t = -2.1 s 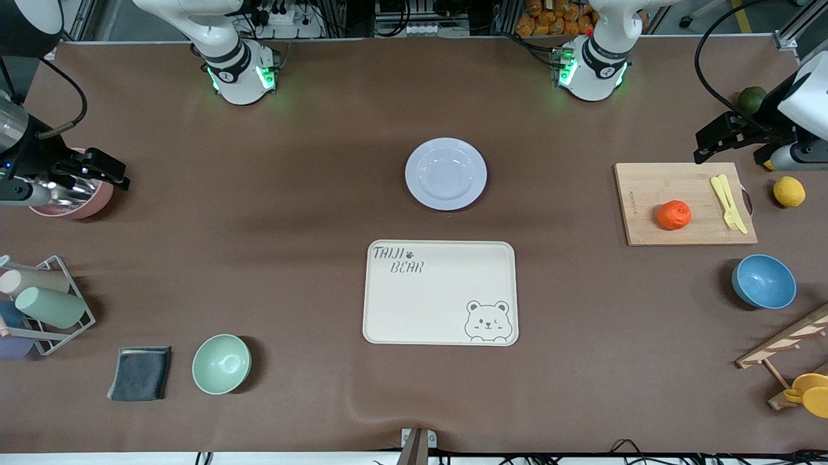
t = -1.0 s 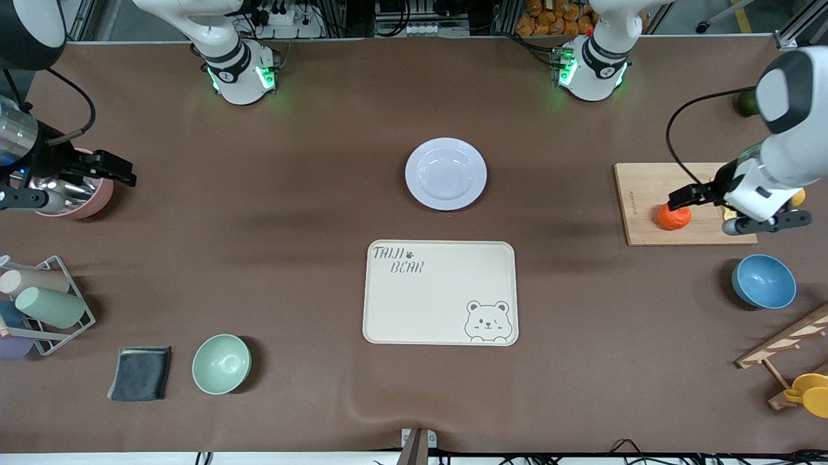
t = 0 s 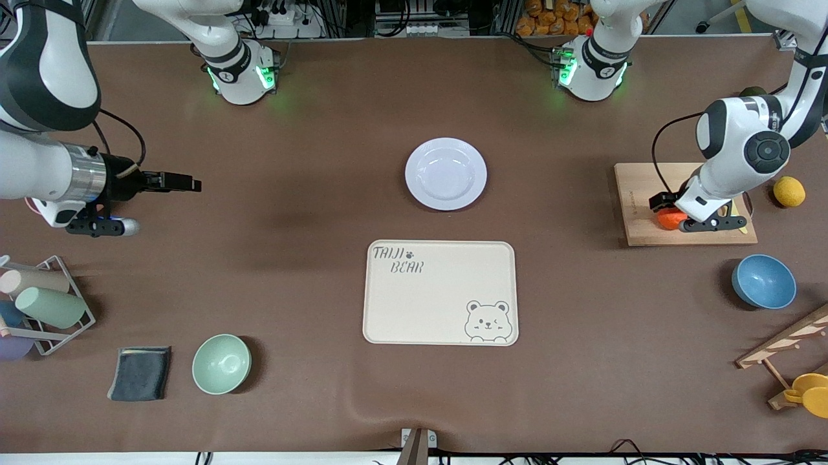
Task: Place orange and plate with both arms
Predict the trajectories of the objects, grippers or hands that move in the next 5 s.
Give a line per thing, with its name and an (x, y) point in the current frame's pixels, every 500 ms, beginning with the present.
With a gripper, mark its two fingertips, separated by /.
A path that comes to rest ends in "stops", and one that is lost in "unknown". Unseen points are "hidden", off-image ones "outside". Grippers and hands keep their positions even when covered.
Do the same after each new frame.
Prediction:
orange: (673, 214) (673, 215) (673, 218) (662, 224) (604, 227) hidden hidden hidden hidden hidden (441, 173)
robot's left gripper: (657, 210)/(693, 207) (658, 215)/(694, 213) (657, 218)/(690, 215) (656, 227)/(684, 226) (576, 224)/(604, 218) (496, 207)/(522, 198) (438, 191)/(461, 180) (429, 181)/(451, 170) (430, 181)/(452, 170) (431, 194)/(459, 178) (462, 223)/(491, 204)
robot's right gripper: (164, 187)/(199, 186) (186, 189)/(217, 190) (206, 193)/(235, 195) (227, 197)/(254, 199) (244, 197)/(268, 201) (277, 200)/(300, 203) (291, 197)/(313, 194) (319, 193)/(338, 188) (344, 187)/(363, 181) (345, 187)/(363, 180) (368, 184)/(383, 175)

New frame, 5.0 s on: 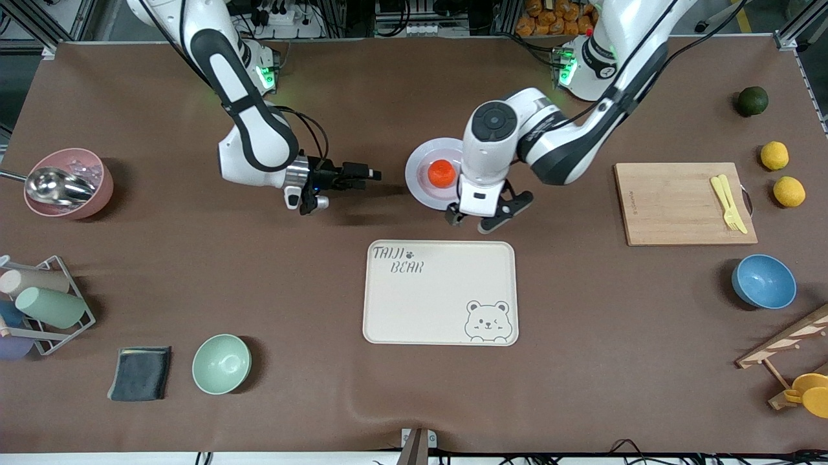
orange: (441, 173) (441, 173) (441, 173) (441, 173) (441, 173) (441, 173) (448, 175) (458, 183) (463, 189) (461, 206) (452, 239)
pale lavender plate: (445, 173) (445, 173) (445, 173) (445, 173) (446, 173) (446, 173) (451, 173) (454, 174) (459, 180) (458, 195) (451, 228)
robot's left gripper: (459, 222)/(488, 203) (529, 246)/(567, 227) (592, 264)/(632, 243) (636, 239)/(679, 221) (688, 204)/(736, 191) (705, 197)/(754, 186) stops
robot's right gripper: (367, 184)/(381, 176) (387, 181)/(400, 172) (391, 185)/(402, 177) (400, 183)/(409, 177) (406, 181)/(414, 176) (413, 179)/(420, 174) (421, 176)/(422, 175) (424, 177)/(425, 177) (430, 179)/(430, 179) (425, 196)/(426, 196) (412, 231)/(412, 231)

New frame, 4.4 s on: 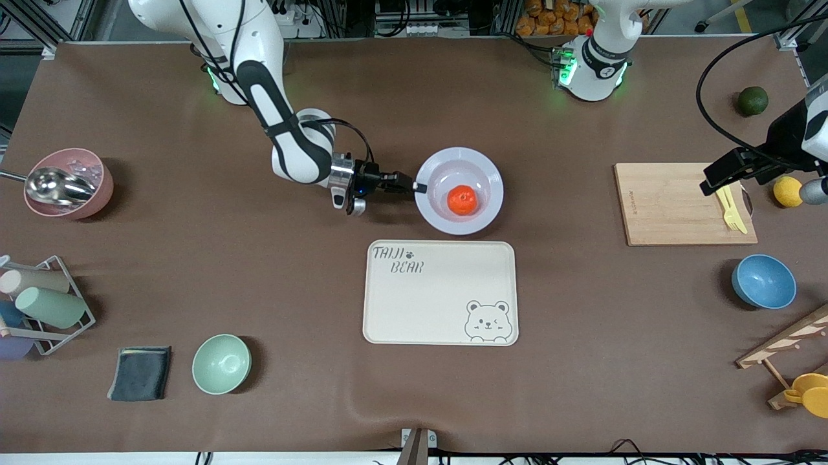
orange: (462, 200) (454, 234) (445, 268) (440, 287) stops
pale lavender plate: (459, 190) (452, 223) (445, 256) (440, 275) stops
robot's right gripper: (427, 190)/(428, 189) (412, 228)/(413, 228) (409, 254)/(410, 254) (409, 268)/(409, 268) (407, 270)/(407, 271) (406, 269)/(408, 269) (404, 269)/(408, 270) (397, 268)/(403, 269) (395, 267)/(402, 268) (392, 268)/(400, 272) (382, 268)/(394, 274)

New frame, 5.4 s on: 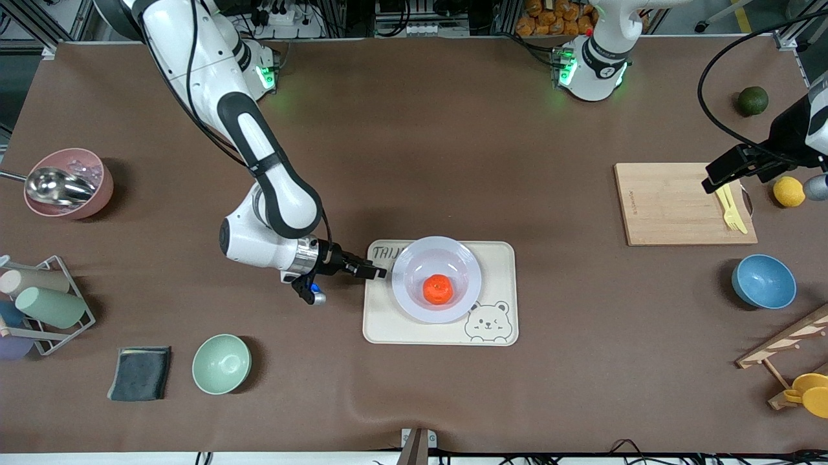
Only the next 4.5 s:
robot's left gripper: (707, 189)/(758, 179) (706, 189)/(756, 178) (704, 189)/(754, 178) (705, 189)/(755, 178) (707, 187)/(757, 177) (715, 178)/(766, 168) (713, 178)/(764, 168) (714, 177)/(765, 168) (718, 177)/(770, 168) (719, 171)/(771, 163)
robot's right gripper: (372, 265)/(385, 273) (334, 256)/(351, 264) (260, 244)/(283, 254) (189, 242)/(218, 248) (133, 231)/(166, 233) (99, 207)/(139, 206) (54, 193)/(104, 192) (28, 175)/(84, 176) (20, 177)/(77, 177) (23, 182)/(80, 181)

